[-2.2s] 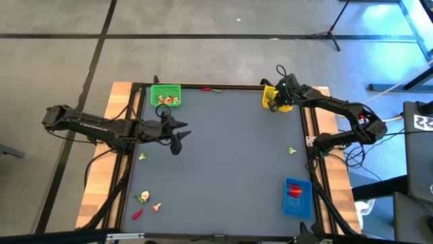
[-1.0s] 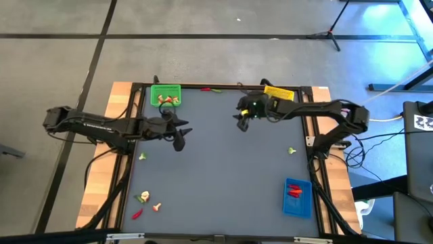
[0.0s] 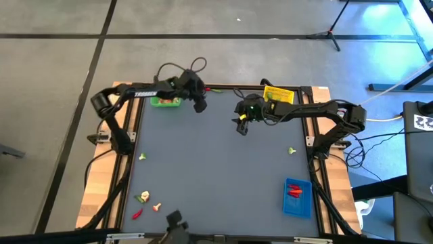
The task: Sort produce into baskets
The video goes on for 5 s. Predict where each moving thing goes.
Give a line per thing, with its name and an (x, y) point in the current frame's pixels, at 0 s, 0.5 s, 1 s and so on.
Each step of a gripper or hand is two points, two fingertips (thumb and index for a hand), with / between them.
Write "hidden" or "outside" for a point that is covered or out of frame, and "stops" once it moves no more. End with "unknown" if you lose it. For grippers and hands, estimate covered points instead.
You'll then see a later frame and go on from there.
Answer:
robot's left gripper: (203, 93)/(206, 98) (212, 86)/(213, 90) (216, 89)/(217, 92) (215, 88)/(215, 90) (215, 88)/(216, 94) (214, 90)/(215, 92) (215, 98)/(215, 100) (216, 93)/(217, 95) (217, 87)/(218, 93) (215, 91)/(215, 93) (215, 95)/(216, 97)

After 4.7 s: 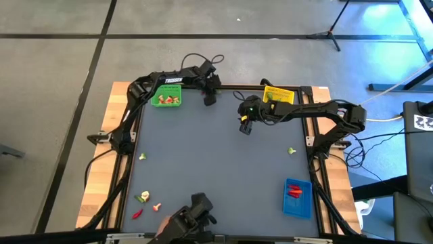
green chili pepper: (216, 92) (216, 92) (217, 89) (218, 98) (220, 120) (223, 131) (225, 132) (230, 134) (256, 156) hidden hidden
hand on the left: (189, 221)/(187, 209) (189, 222)/(187, 210) (187, 232)/(186, 221) outside outside outside outside outside outside outside outside
robot's left gripper: (216, 95)/(216, 96) (215, 96)/(215, 96) (218, 90)/(218, 90) (219, 95)/(219, 95) (217, 124)/(217, 124) (222, 129)/(222, 130) (223, 131)/(223, 132) (224, 133)/(223, 138) (217, 136)/(216, 142) (217, 135)/(216, 142) (217, 142)/(216, 149)
robot's right gripper: (238, 119)/(242, 111) (238, 119)/(242, 111) (238, 120)/(241, 112) (238, 129)/(240, 121) (233, 135)/(236, 126) (224, 135)/(226, 127) (224, 134)/(224, 132) (227, 135)/(227, 134) (257, 157)/(257, 156) (281, 188)/(282, 186) (299, 199)/(299, 198)

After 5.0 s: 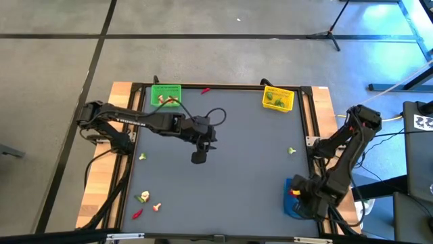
pale green mushroom: (292, 150) (292, 150) hidden hidden hidden hidden hidden (246, 151) (236, 152) (229, 152) (227, 151)
robot's left gripper: (217, 142)/(216, 149) (213, 146)/(212, 153) (212, 146)/(211, 153) (211, 151)/(210, 158) (211, 151)/(210, 158) (211, 151)/(211, 158) (213, 150)/(212, 157) (217, 146)/(215, 153) (223, 144)/(222, 151) (226, 146)/(225, 153) (226, 149)/(225, 153)
robot's right gripper: (299, 199)/(299, 198) (301, 197)/(303, 195) (283, 190)/(288, 183) (285, 157)/(291, 151) (286, 151)/(292, 148) (290, 153)/(295, 150) (285, 152)/(285, 152) (250, 152)/(250, 151) (234, 157)/(233, 155) (229, 153)/(228, 151) (227, 153)/(226, 151)

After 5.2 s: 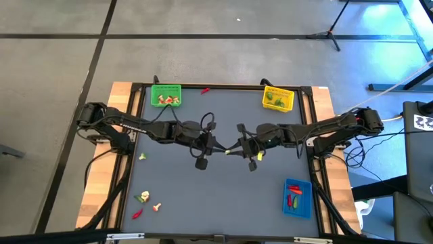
pale green mushroom: (227, 151) (219, 142) hidden hidden hidden hidden hidden hidden (164, 98) stops
robot's left gripper: (226, 150)/(226, 151) (221, 144)/(221, 145) (196, 125)/(196, 126) (177, 105)/(177, 106) (167, 97)/(167, 97) (165, 98)/(167, 99) (167, 97)/(171, 101) (177, 124)/(179, 129) (167, 147)/(169, 152) (149, 154)/(152, 159) (144, 155)/(146, 160)
robot's right gripper: (227, 153)/(226, 151) (233, 151)/(231, 142) (247, 145)/(249, 138) (249, 150)/(252, 143) (247, 151)/(249, 144) stops

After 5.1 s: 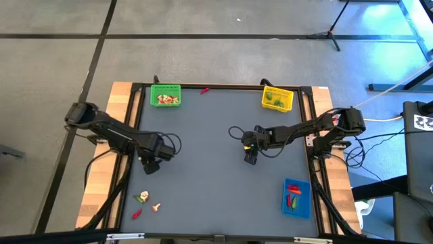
robot's left gripper: (143, 154)/(145, 159) (140, 154)/(141, 159) (145, 156)/(145, 158) (159, 144)/(160, 146) (167, 119)/(169, 120) (166, 94)/(168, 95) (163, 91)/(165, 92) (162, 93)/(166, 96) (170, 97)/(175, 101) (179, 120)/(182, 126) (179, 145)/(182, 152)

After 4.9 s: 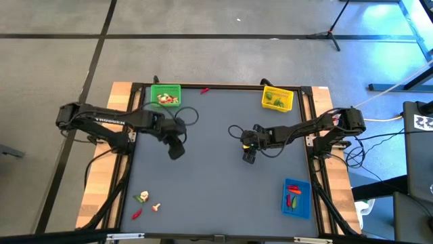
robot's left gripper: (179, 140)/(182, 147) (174, 162)/(177, 169) (164, 186)/(168, 192) (158, 202)/(162, 208) (158, 204)/(159, 209) (163, 201)/(164, 201) (178, 175)/(178, 176) (186, 134)/(187, 135) (176, 102)/(177, 103) (171, 89)/(172, 90) (166, 94)/(167, 94)

